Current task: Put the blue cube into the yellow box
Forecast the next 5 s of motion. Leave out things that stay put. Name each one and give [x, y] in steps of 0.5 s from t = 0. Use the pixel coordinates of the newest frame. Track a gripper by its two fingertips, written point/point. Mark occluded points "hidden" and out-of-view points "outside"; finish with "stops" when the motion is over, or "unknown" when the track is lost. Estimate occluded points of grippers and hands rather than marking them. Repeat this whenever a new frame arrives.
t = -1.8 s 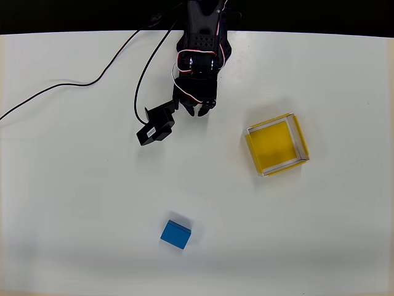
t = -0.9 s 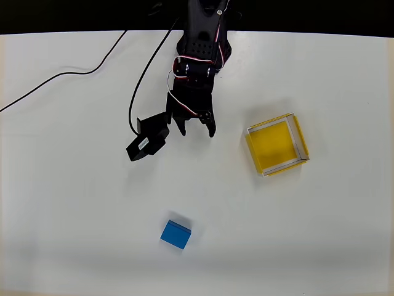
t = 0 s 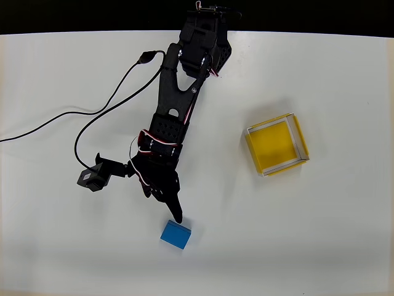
blue cube: [176, 234] [176, 234] [175, 234] [173, 234] [172, 233] [169, 236] [174, 231] [177, 227] [176, 228] [192, 223] [240, 208]
gripper: [149, 198]/[175, 224] [160, 222]/[194, 241] [160, 227]/[195, 242] [158, 229]/[191, 245] [156, 231]/[185, 246] [157, 236]/[180, 247] [163, 230]/[185, 239] [166, 224]/[191, 236] [164, 226]/[187, 237] [177, 223]/[201, 230] [222, 225]/[249, 225]

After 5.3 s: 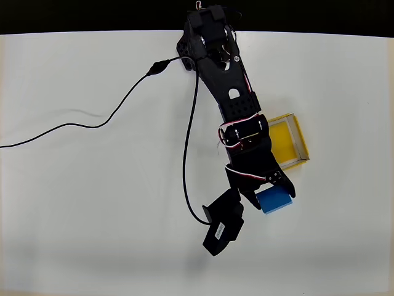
blue cube: [274, 199] [293, 158] [293, 144] [283, 149] [286, 147] stops
gripper: [261, 210]/[289, 202] [293, 163]/[318, 150] [283, 154]/[308, 145] [269, 159]/[294, 152] [268, 158]/[296, 151] [268, 167]/[294, 159] [219, 182]/[243, 181] [197, 151]/[218, 153] [192, 128]/[212, 131] [190, 115]/[206, 117] [190, 114]/[196, 116]

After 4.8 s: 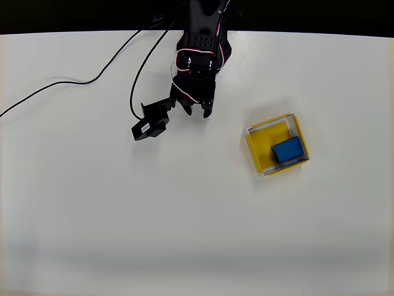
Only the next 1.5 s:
gripper: [190, 115]/[200, 116] [191, 114]/[191, 114] stops

